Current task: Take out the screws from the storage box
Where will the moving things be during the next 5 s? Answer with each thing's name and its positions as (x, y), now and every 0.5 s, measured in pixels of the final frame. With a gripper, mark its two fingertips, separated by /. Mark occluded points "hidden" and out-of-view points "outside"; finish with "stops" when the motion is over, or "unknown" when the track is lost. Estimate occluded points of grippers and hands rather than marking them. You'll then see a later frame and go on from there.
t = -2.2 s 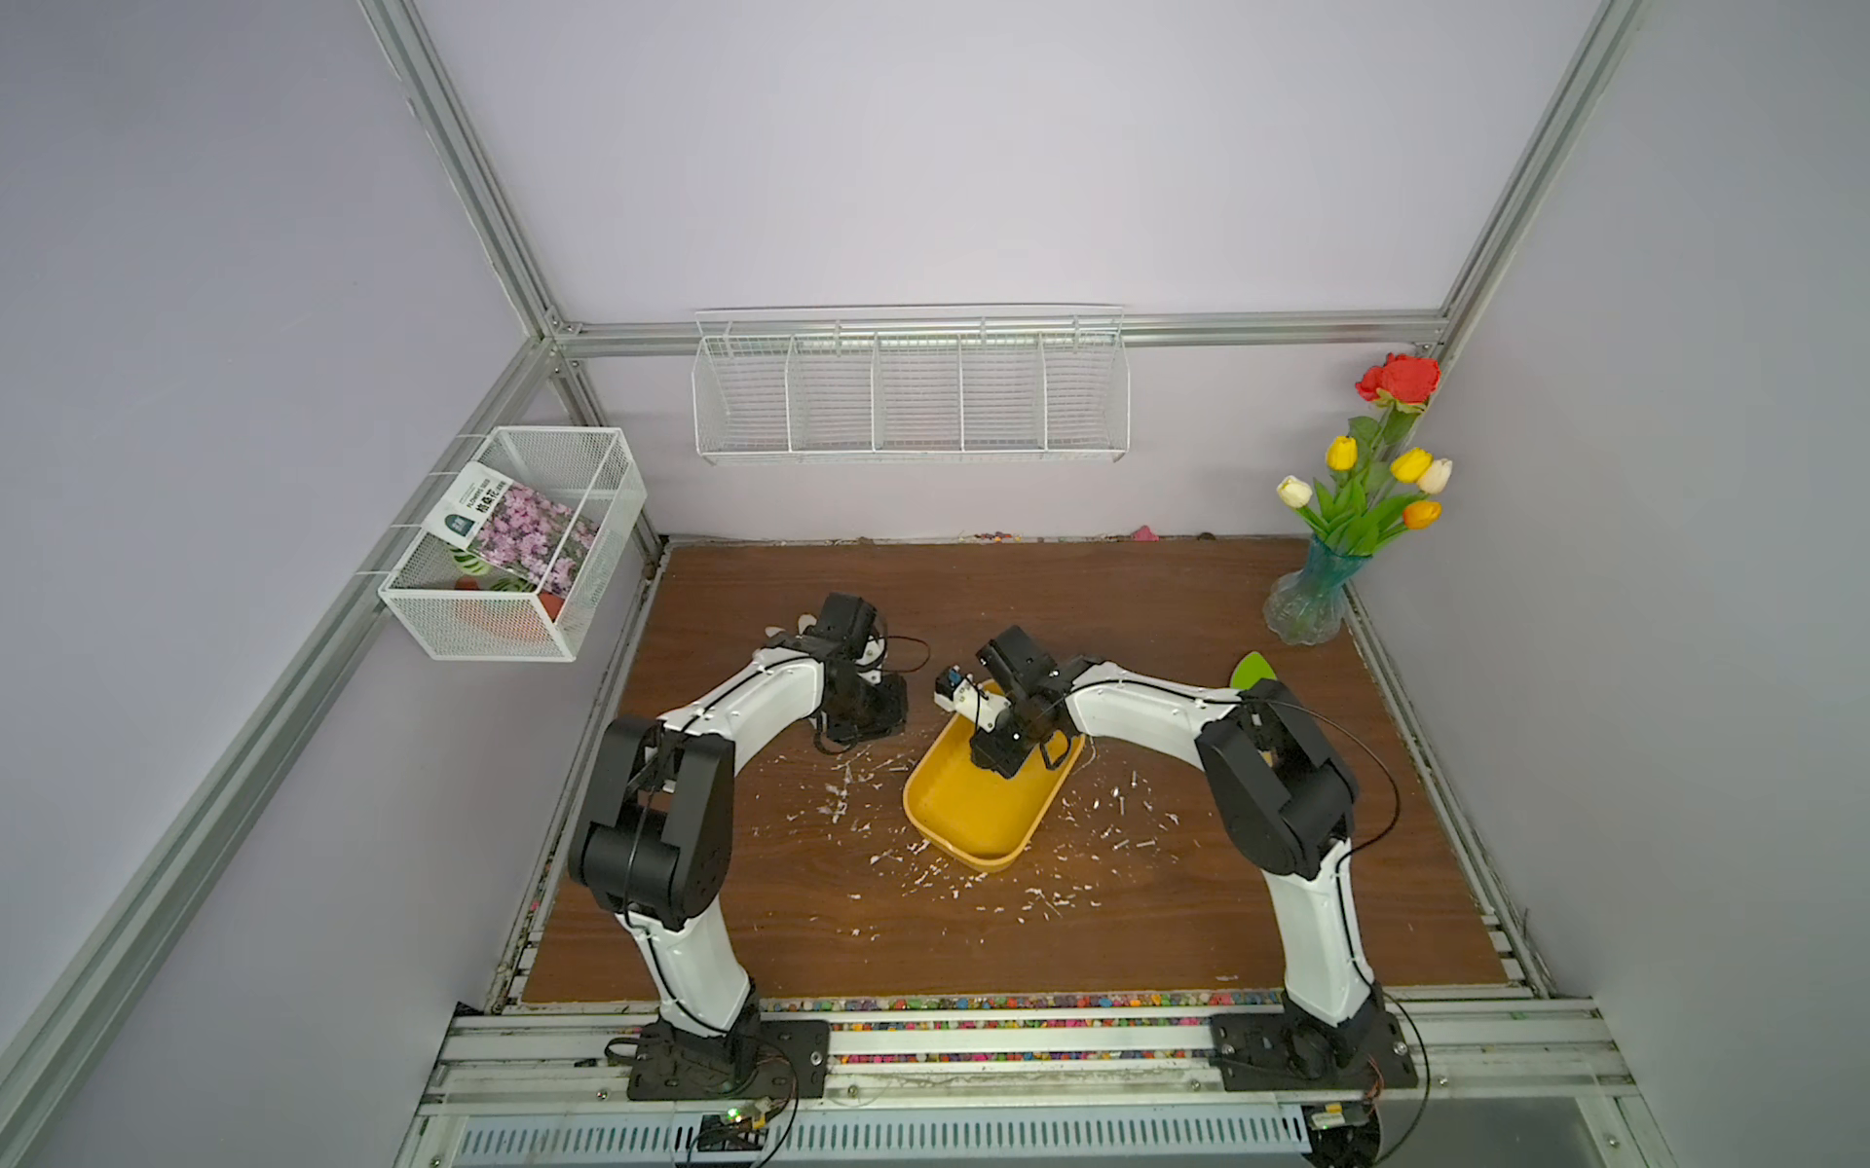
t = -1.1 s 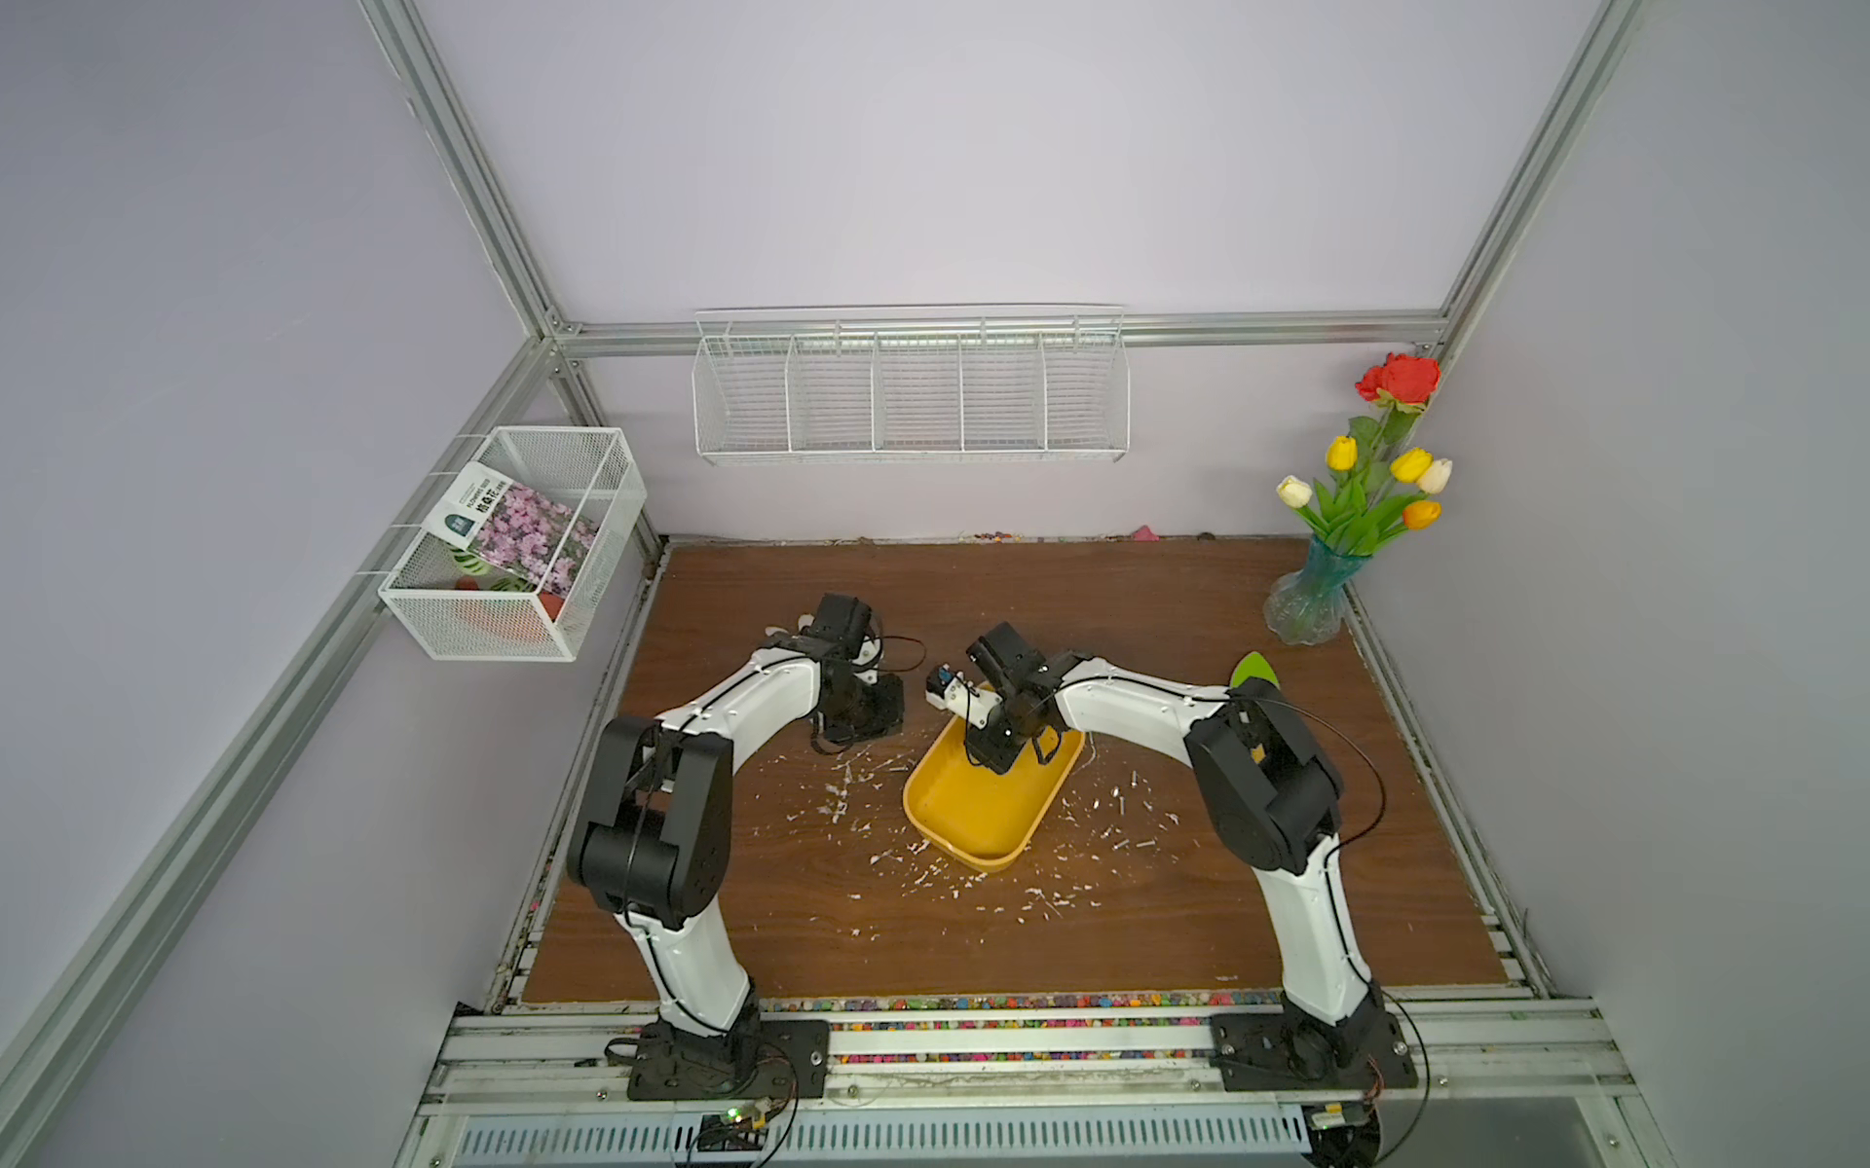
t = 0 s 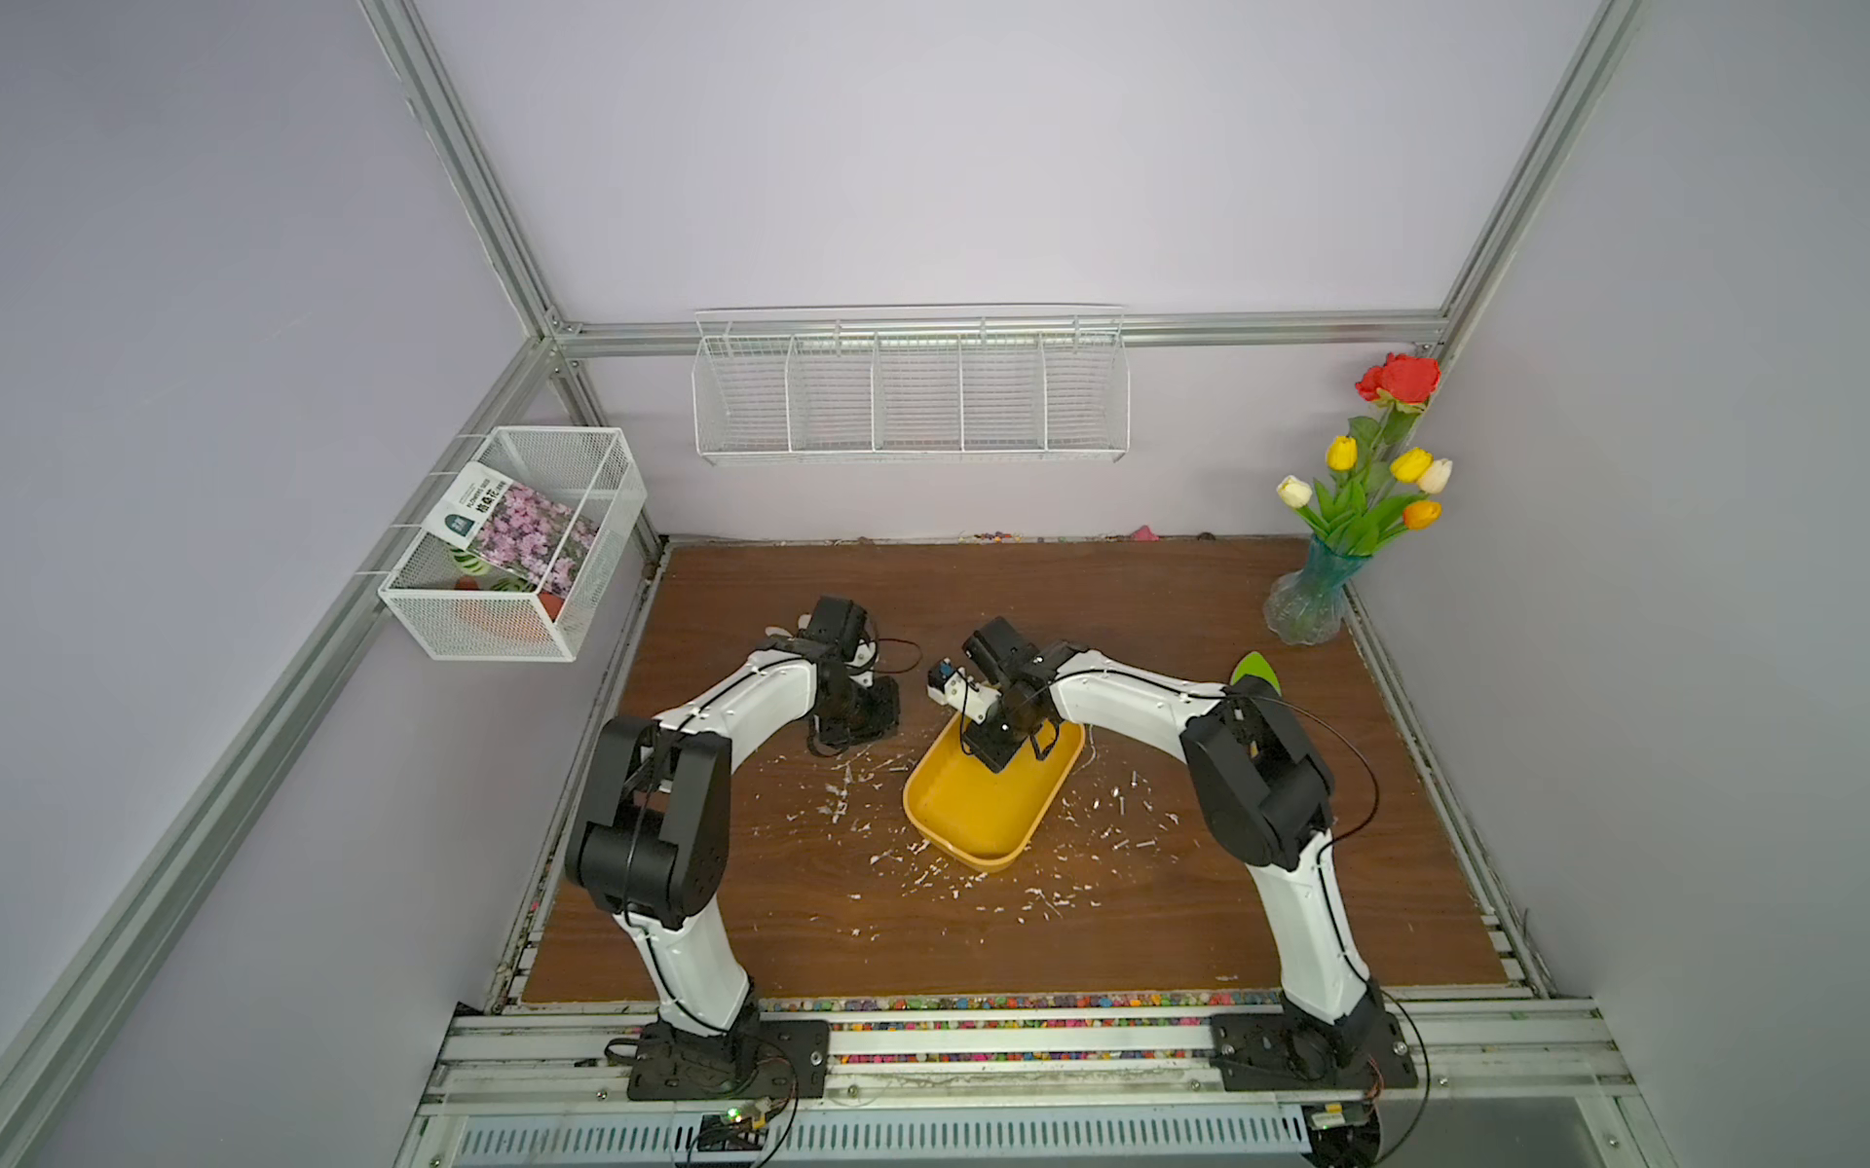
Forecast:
left gripper: (879, 736)/(888, 727) (879, 736)/(888, 727) (879, 736)/(888, 727) (879, 736)/(888, 727) (879, 736)/(888, 727) (879, 736)/(888, 727) (879, 736)/(888, 727) (877, 736)/(886, 727) (881, 718)/(889, 710) (947, 704)/(955, 695) (999, 726)/(1011, 718)
right gripper: (976, 756)/(991, 750) (991, 745)/(1005, 739) (988, 750)/(1002, 745) (982, 771)/(996, 765) (982, 768)/(993, 762) (982, 766)/(992, 760) (982, 764)/(990, 759) (982, 763)/(988, 759) (1007, 743)/(1013, 740) (1096, 745)/(1102, 742) (1111, 793)/(1117, 790)

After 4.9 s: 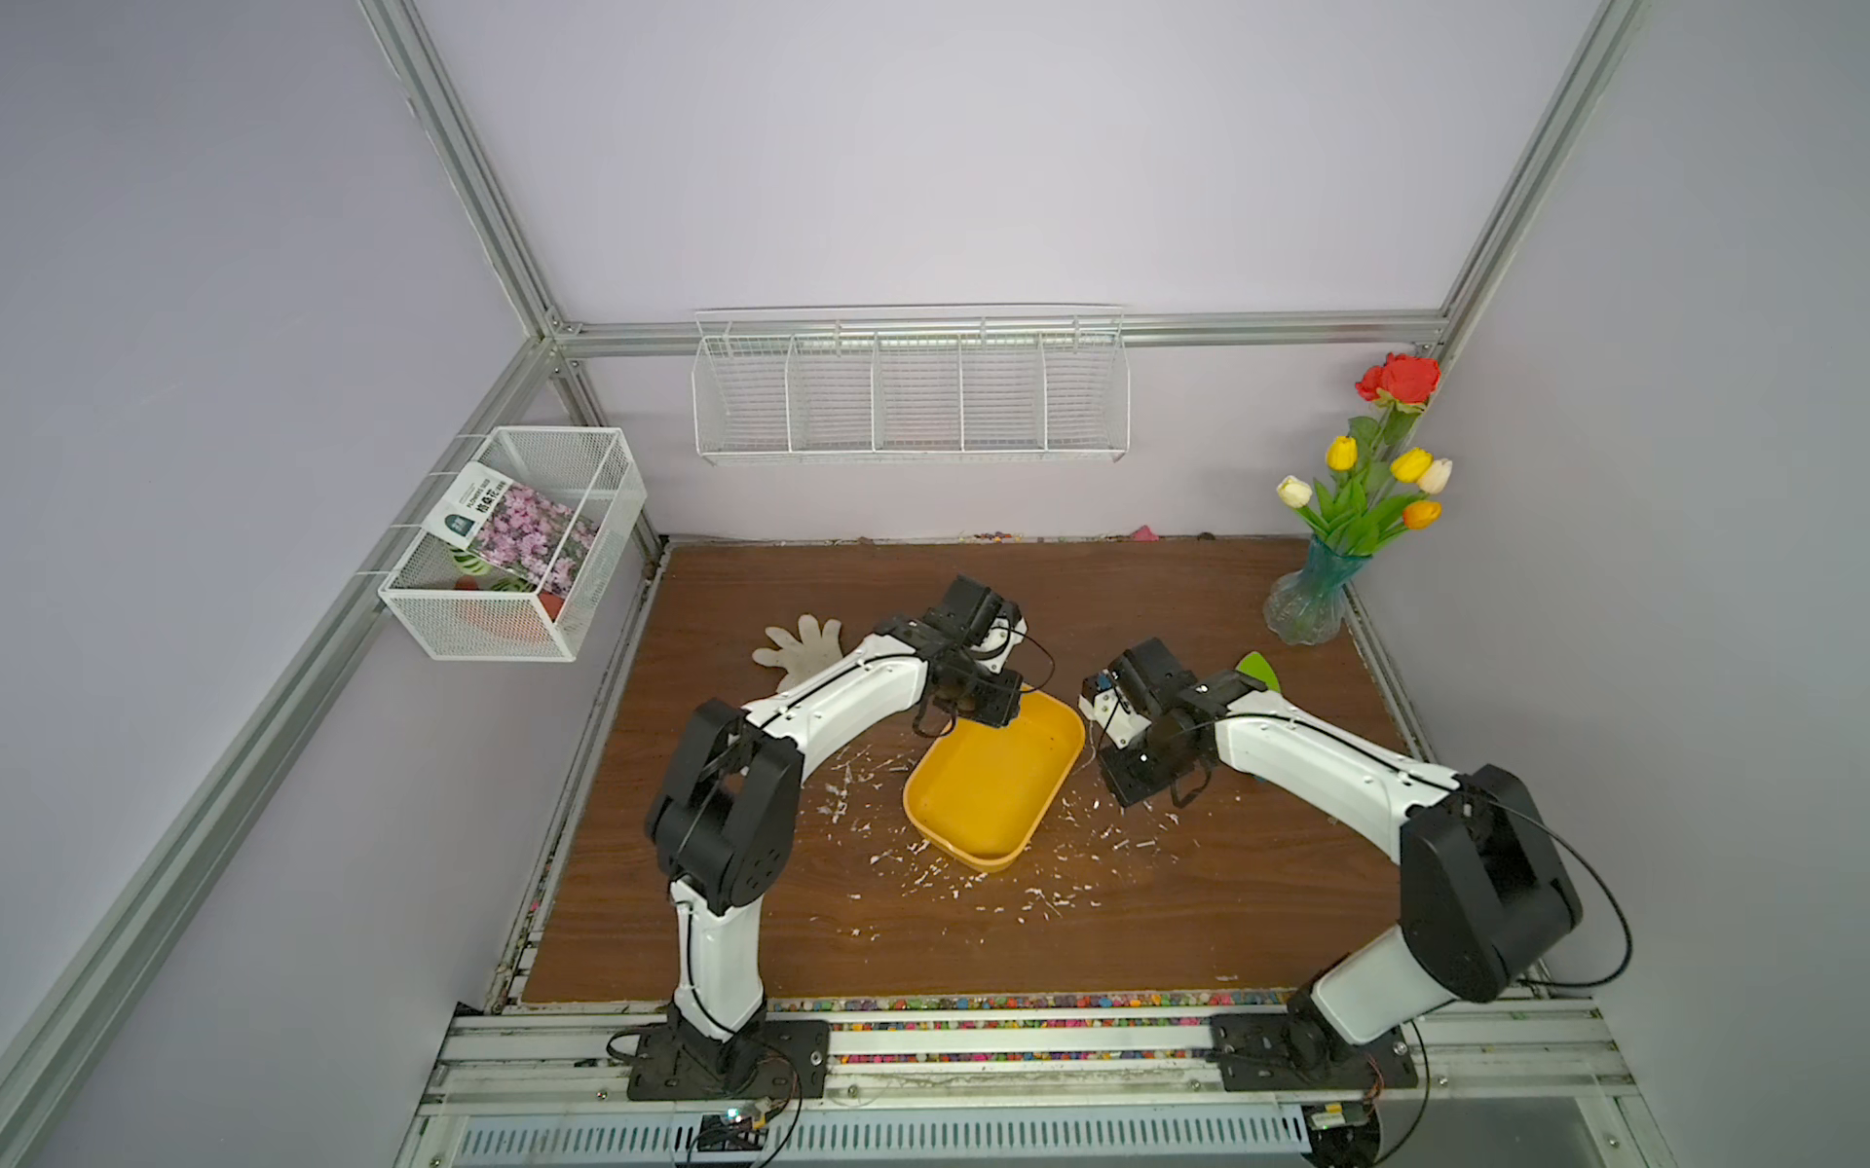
left gripper: (999, 724)/(1011, 715) (999, 736)/(1011, 727) (1002, 739)/(1011, 730) (1012, 741)/(1021, 735) (1004, 735)/(1013, 729) (941, 717)/(950, 708) (926, 729)/(935, 720) stops
right gripper: (1113, 791)/(1119, 788) (1102, 800)/(1107, 797) (1096, 794)/(1107, 788) (1098, 753)/(1110, 747) (1082, 745)/(1094, 739) (1027, 745)/(1038, 739) (1000, 745)/(1012, 739) (992, 741)/(1004, 735) stops

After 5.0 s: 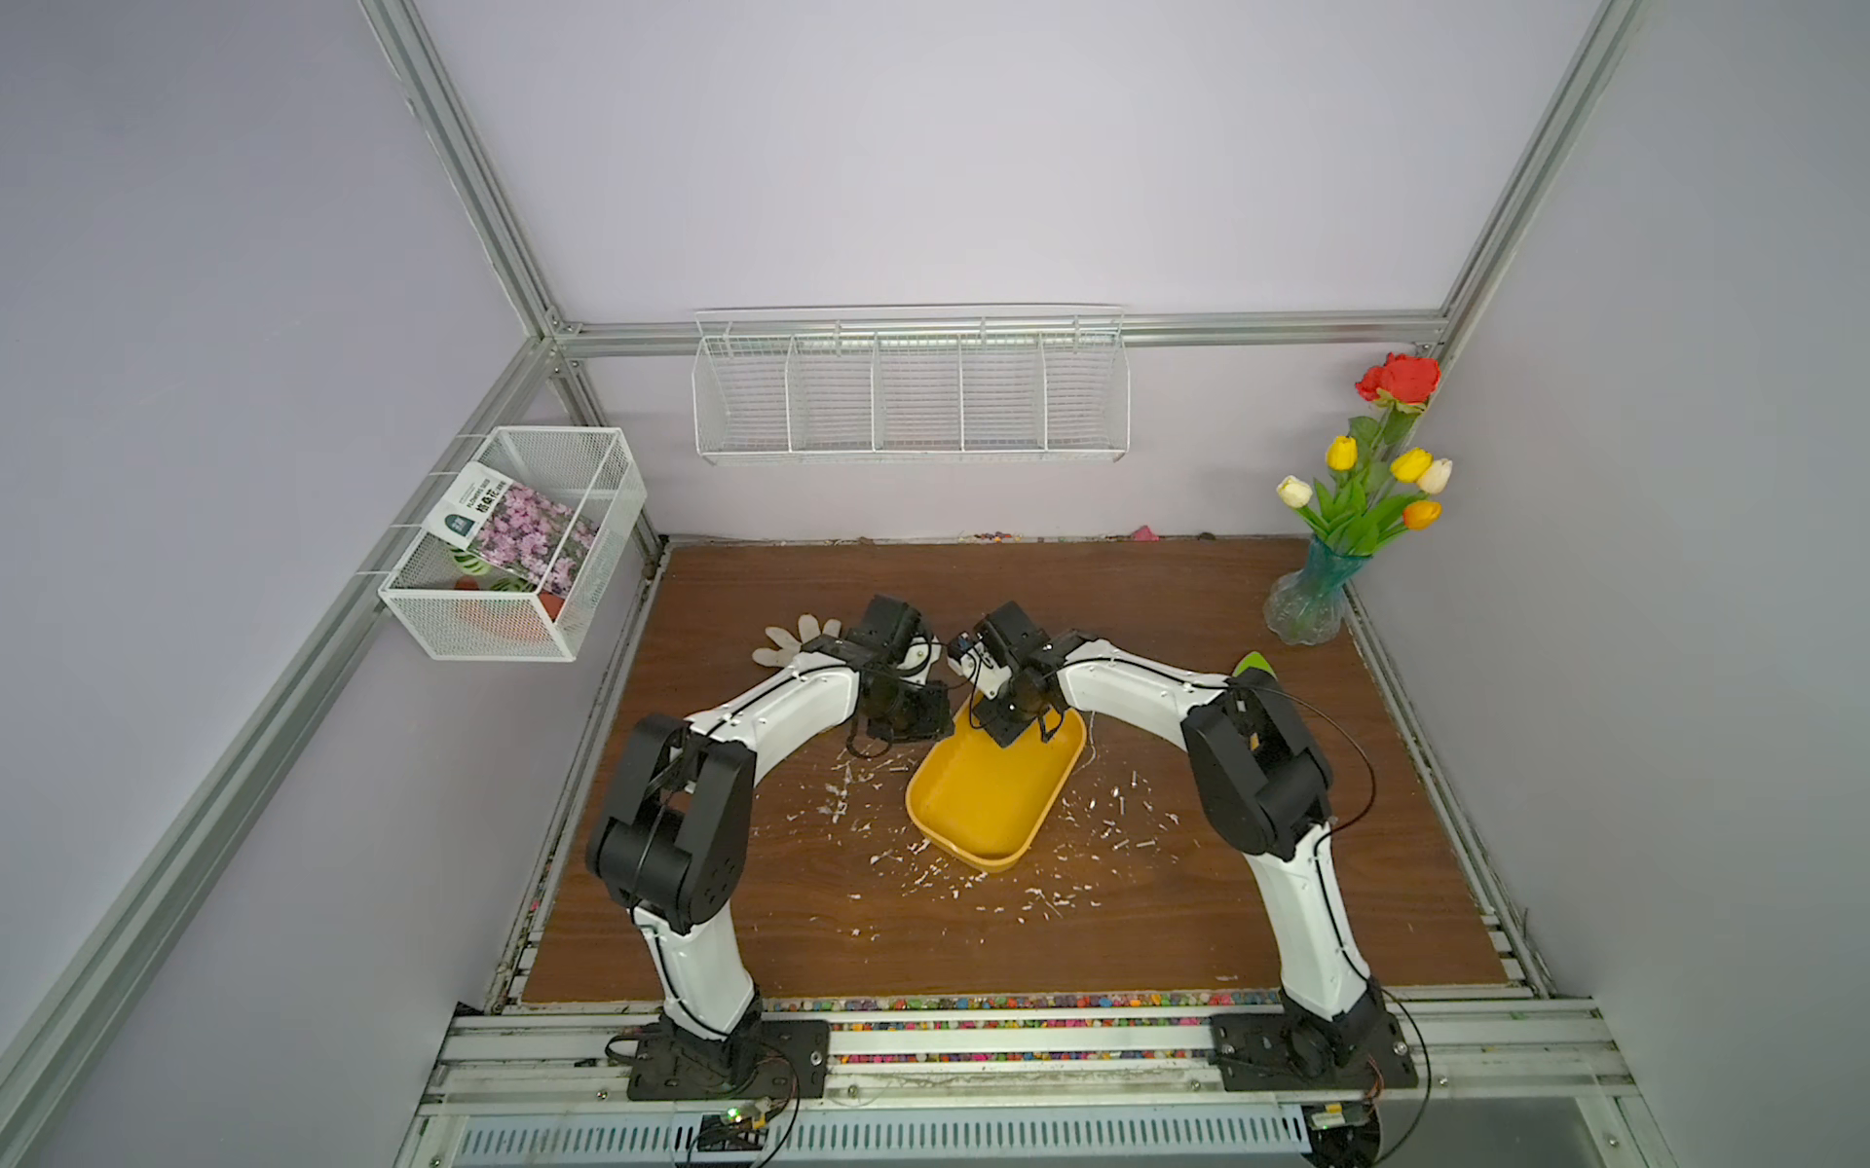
left gripper: (935, 736)/(944, 727) (934, 736)/(942, 727) (932, 736)/(941, 727) (930, 738)/(939, 729) (929, 739)/(938, 730) (927, 739)/(936, 730) (924, 739)/(933, 730) (890, 712)/(899, 703) (870, 708)/(879, 700) stops

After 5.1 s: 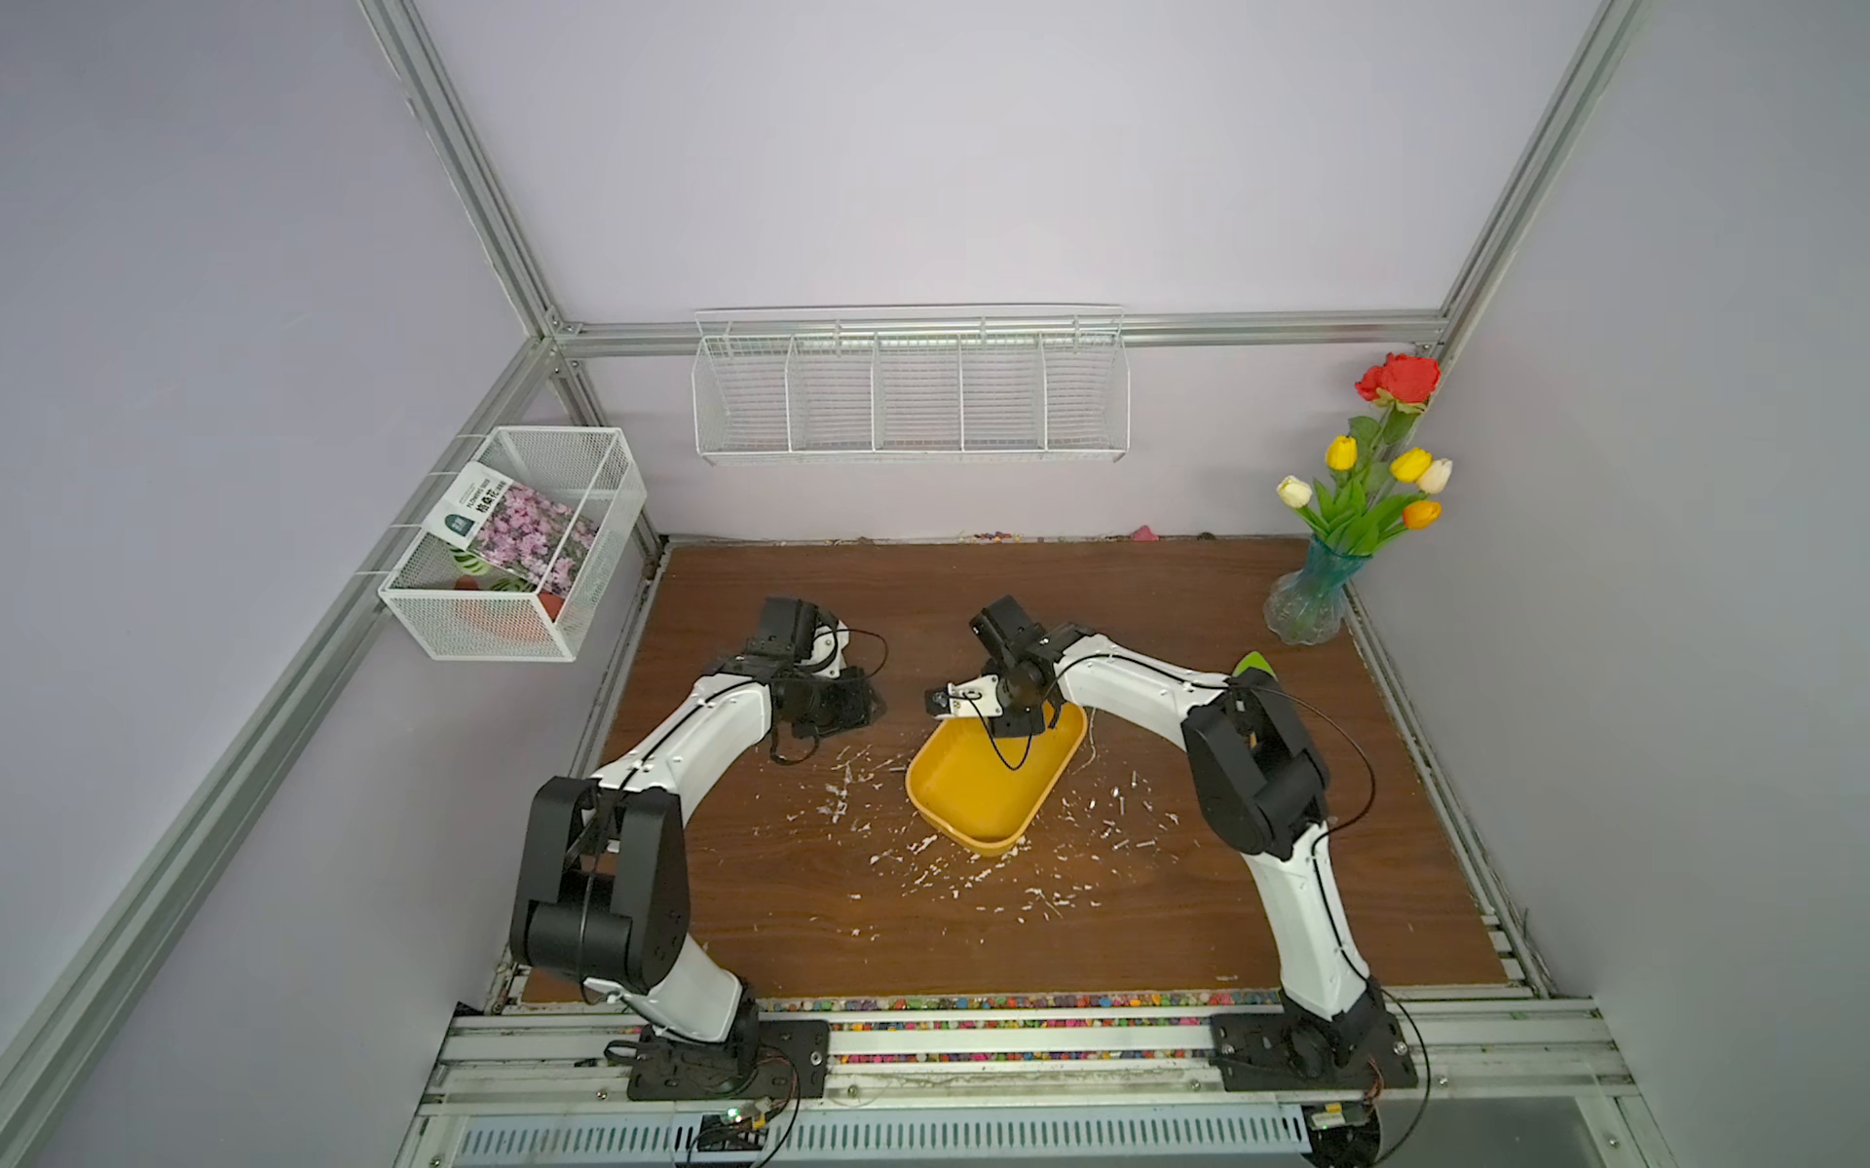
left gripper: (865, 718)/(874, 710) (865, 718)/(874, 710) (865, 718)/(874, 710) (865, 718)/(874, 710) (865, 718)/(874, 710) (865, 718)/(874, 710) (865, 718)/(874, 710) (865, 718)/(874, 710) (865, 718)/(874, 710) (865, 718)/(874, 710) (821, 677)/(809, 648)
right gripper: (999, 739)/(1005, 727) (1008, 739)/(1014, 727) (1002, 741)/(1006, 731) (997, 744)/(1000, 736) (999, 742)/(1002, 736) (1034, 729)/(1037, 723) (1093, 708)/(1096, 702) (1101, 748)/(1105, 743) (1096, 803)/(1102, 800) (1087, 803)/(1096, 794) (1131, 733)/(1142, 712)

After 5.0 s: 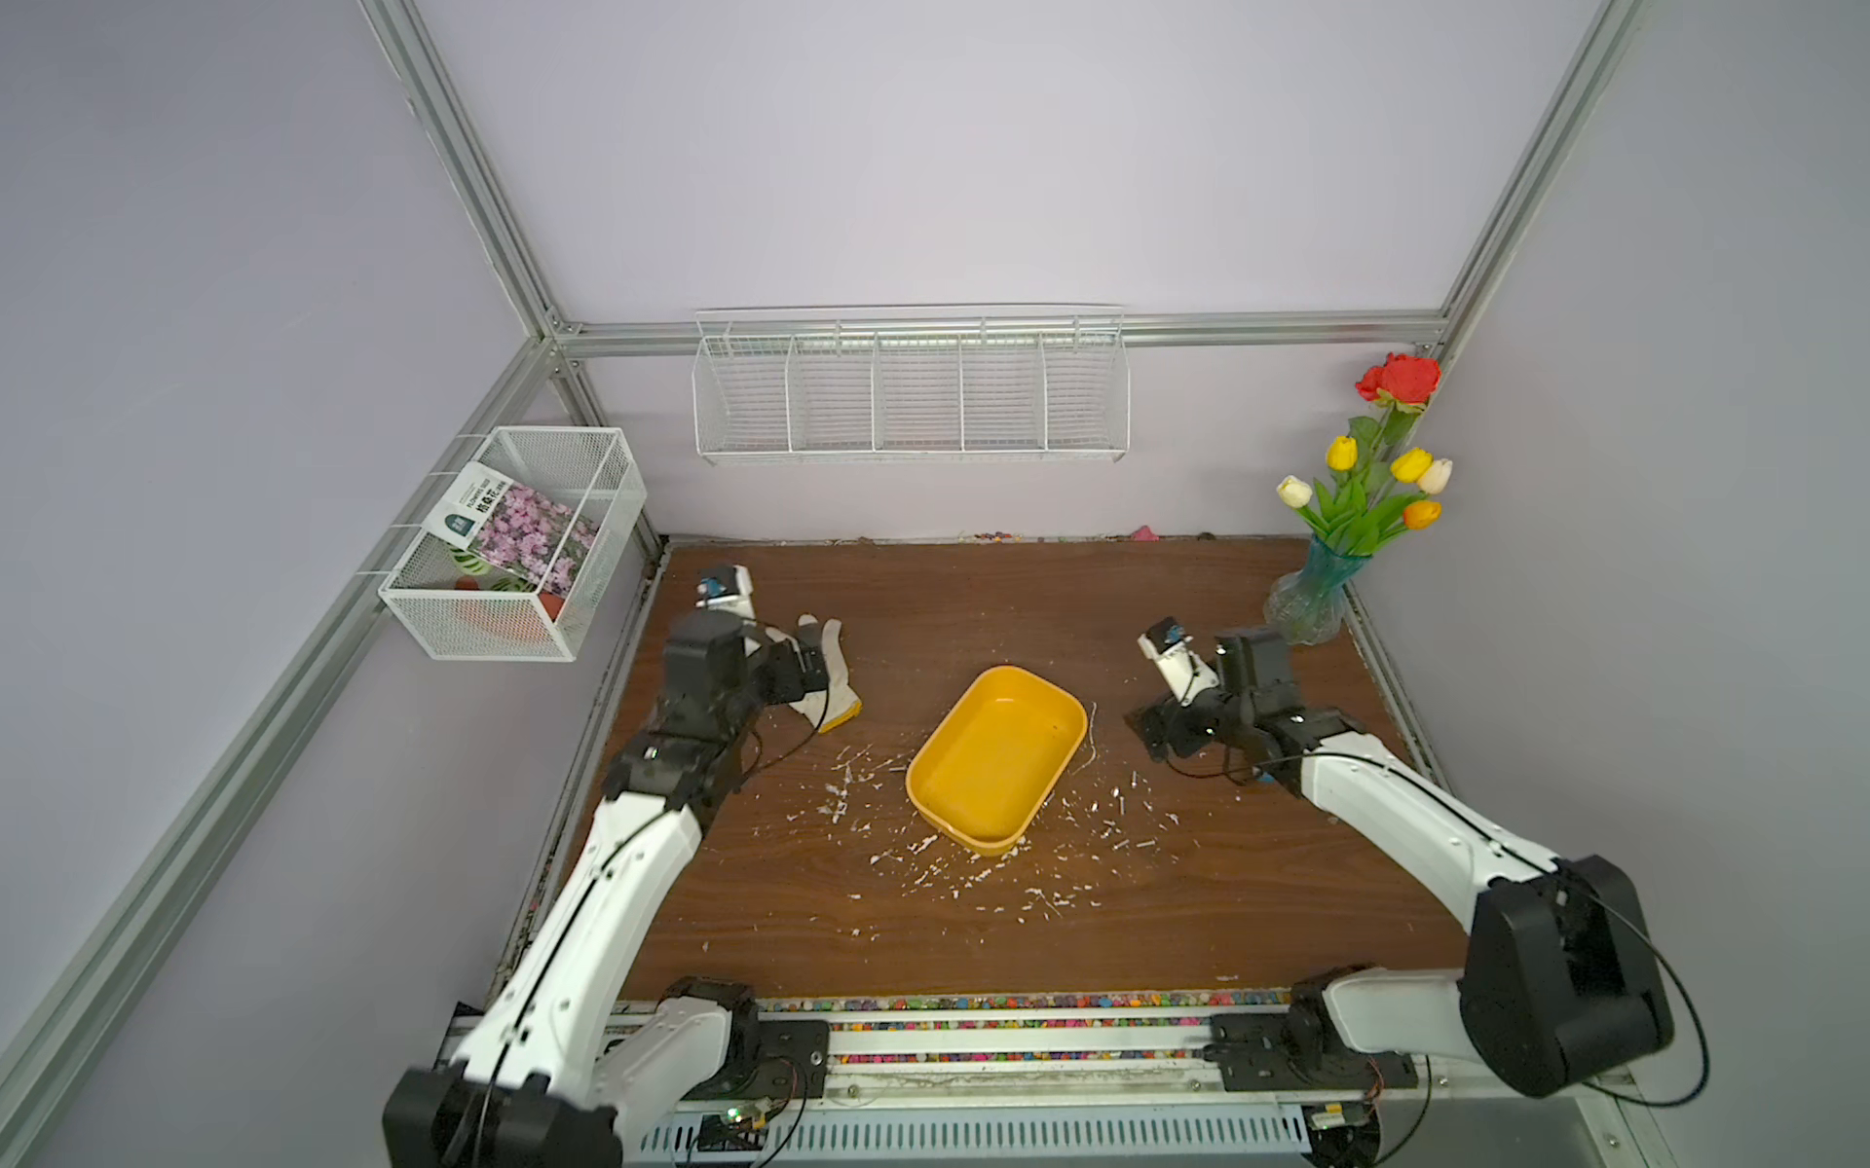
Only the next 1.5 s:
left gripper: (821, 677)/(809, 648) (807, 686)/(764, 670) (794, 695)/(718, 691) (780, 704)/(672, 712)
right gripper: (1131, 733)/(1142, 712) (1156, 723)/(1196, 709) (1181, 713)/(1250, 705) (1207, 704)/(1303, 701)

